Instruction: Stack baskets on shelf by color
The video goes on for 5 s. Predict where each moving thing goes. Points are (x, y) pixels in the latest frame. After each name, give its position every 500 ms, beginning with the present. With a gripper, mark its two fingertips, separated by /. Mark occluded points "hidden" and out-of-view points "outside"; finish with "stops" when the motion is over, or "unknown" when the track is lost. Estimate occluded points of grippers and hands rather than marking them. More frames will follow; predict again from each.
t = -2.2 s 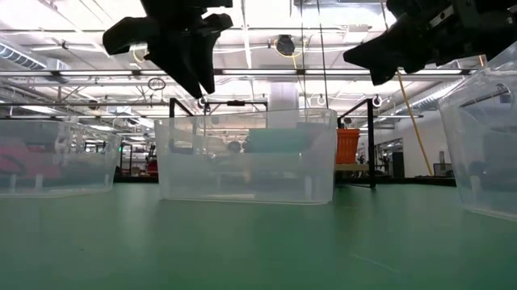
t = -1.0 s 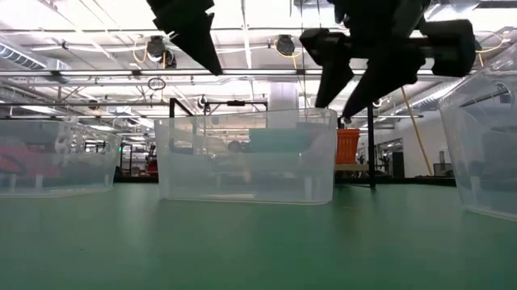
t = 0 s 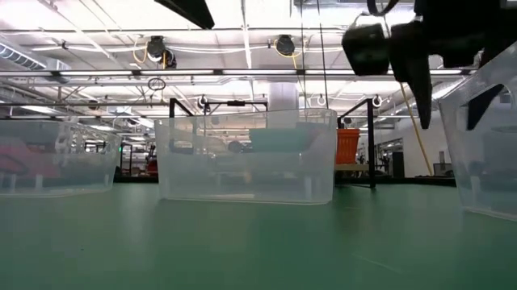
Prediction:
clear plastic bin: (491, 137) (452, 130) (422, 157) (422, 157) (422, 157) (444, 147) (354, 58) (264, 48) (216, 69) (220, 110) (220, 123)
clear plastic bin: (246, 158) (246, 158) (228, 159) (228, 159) (228, 159) (228, 159) (169, 158) stops
left gripper: (207, 29)/(212, 27) (207, 29)/(212, 27) (180, 31)/(185, 28) (178, 39)/(182, 37) (182, 51)/(185, 49) (181, 56)/(184, 54) (174, 55)/(179, 53) (153, 52)/(157, 50) (128, 54)/(132, 53) (115, 65)/(119, 64) (120, 64)/(124, 62)
right gripper: (425, 128)/(469, 130) (391, 112)/(395, 114) (380, 99)/(385, 98) (438, 102)/(466, 95) (473, 108)/(509, 114) (480, 131)/(490, 133) outside (273, 18)/(277, 21) (217, 58)/(219, 61) (220, 98)/(222, 102) (220, 111)/(223, 114)

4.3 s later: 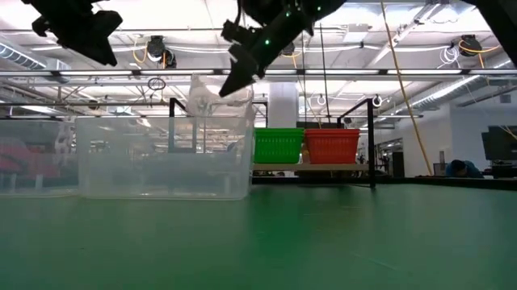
clear plastic bin: (220, 105) (220, 118) (220, 130) (221, 143) stops
clear plastic bin: (165, 158) (165, 158) (165, 158) (165, 158) (165, 158) (165, 158) (165, 158) (165, 158) (165, 158) (165, 158) (184, 158)
left gripper: (112, 66)/(116, 64) (118, 64)/(122, 63) (124, 63)/(128, 61) (129, 61)/(133, 60) (129, 62)/(133, 60) (134, 67)/(140, 66) (142, 76)/(150, 74) (150, 85)/(161, 83) (151, 86)/(163, 83) (152, 82)/(164, 80) (151, 81)/(163, 78)
right gripper: (220, 93)/(222, 97) (220, 106)/(223, 109) (221, 118)/(224, 121) (221, 130)/(225, 134) (218, 79)/(222, 83) (234, 58)/(240, 63) (262, 57)/(272, 64) (291, 56)/(305, 65) (295, 81)/(312, 87) (257, 116)/(273, 126) (262, 131)/(272, 142)

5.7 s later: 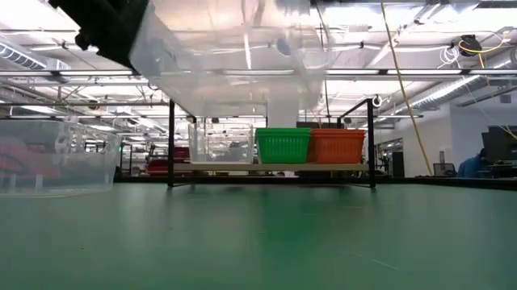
clear plastic bin: (231, 53) (238, 28) (226, 43) (228, 91) (227, 111) (228, 126) (223, 133) stops
clear plastic bin: (53, 158) (53, 158) (53, 158) (53, 158) (53, 158) (53, 158) (53, 158) (53, 158) (53, 158) (55, 156) (79, 156)
left gripper: (141, 73)/(153, 71) (121, 19)/(131, 17) (113, 45)/(124, 42) (110, 49)/(120, 48) (110, 55)/(120, 56) (112, 54)/(123, 55) (112, 54)/(122, 54) (111, 52)/(120, 53) (111, 50)/(121, 50) stops
right gripper: outside (232, 5)/(234, 8) (211, 26)/(213, 29) (213, 73)/(216, 76) (214, 89)/(216, 92) (215, 101)/(219, 104) (197, 96)/(203, 100) (132, 93)/(135, 99) (95, 112)/(99, 124) (97, 124)/(100, 136) (110, 123)/(114, 133)

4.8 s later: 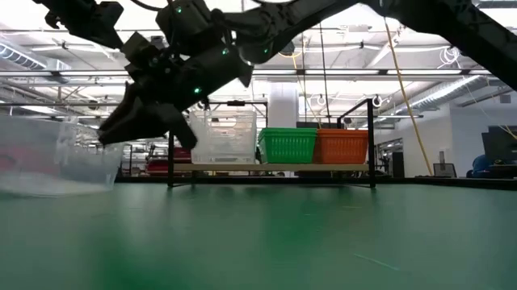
clear plastic bin: (56, 155) (113, 157) (159, 158) (170, 155) (185, 66) (206, 42) (228, 89) (229, 98) (225, 116) (223, 123) (224, 124)
right gripper: (99, 131)/(101, 143) (128, 111)/(133, 119) (159, 102)/(166, 107) (192, 140)/(201, 143) outside outside (230, 86)/(233, 90) (235, 91)/(238, 94) (229, 85)/(232, 89) (225, 118)/(228, 122) (227, 133)/(230, 136)

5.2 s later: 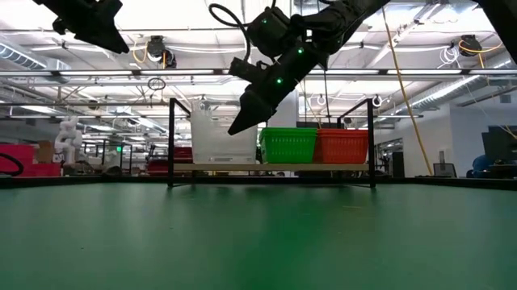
left gripper: (119, 53)/(128, 52) (123, 58)/(132, 56) (142, 59)/(150, 57) (187, 45)/(192, 36) (147, 55)/(147, 46) (130, 67)/(130, 58) (130, 76)/(129, 69) (129, 74)/(129, 69) stops
right gripper: (228, 132)/(231, 135) (243, 102)/(246, 106) (287, 55)/(290, 60) (361, 5)/(364, 10) outside (432, 14)/(434, 19) (410, 35)/(411, 41) (396, 60)/(397, 65) (392, 71)/(393, 76) stops

